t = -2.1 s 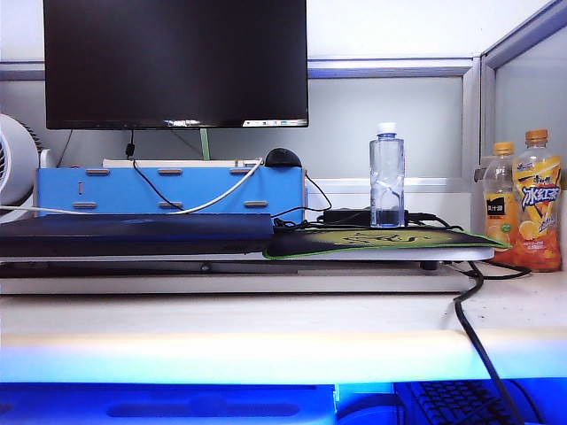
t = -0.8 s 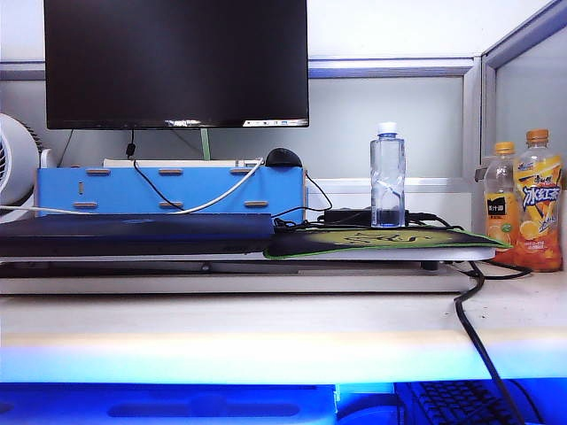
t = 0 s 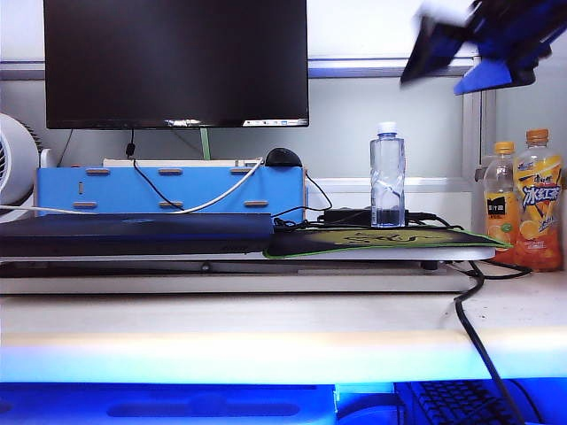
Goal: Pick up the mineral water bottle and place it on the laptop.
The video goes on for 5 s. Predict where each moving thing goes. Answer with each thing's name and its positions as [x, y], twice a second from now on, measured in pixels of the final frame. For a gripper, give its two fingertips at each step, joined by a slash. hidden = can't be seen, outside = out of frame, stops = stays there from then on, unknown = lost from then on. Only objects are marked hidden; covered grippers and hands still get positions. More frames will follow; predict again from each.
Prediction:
clear water bottle with white cap: [387, 175] [387, 175] [387, 175] [388, 175] [389, 175] [390, 175] [336, 109] [245, 94] [207, 122] [190, 155] [174, 154]
robot's right gripper: [398, 80]/[451, 88] [369, 152]/[419, 142] [359, 168]/[406, 157] [369, 173]/[415, 163] [368, 174]/[413, 168] [376, 174]/[394, 171] [327, 104]/[343, 104] [225, 80]/[240, 87] [187, 112]/[204, 119] [157, 147]/[175, 153] [134, 144]/[183, 156]

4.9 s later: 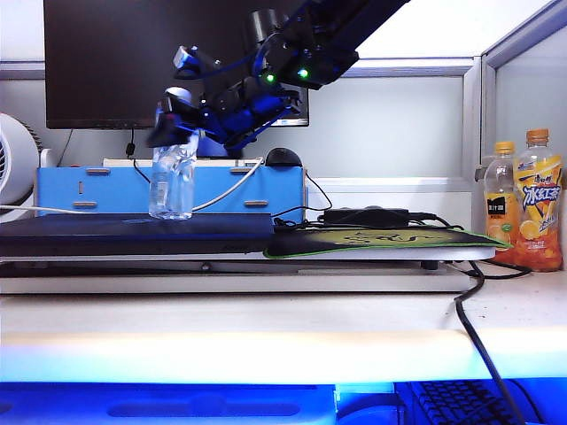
robot's right gripper: [139, 144]/[180, 155] [133, 137]/[180, 149] [126, 109]/[173, 123] [115, 47]/[164, 65] outside outside outside outside outside outside outside

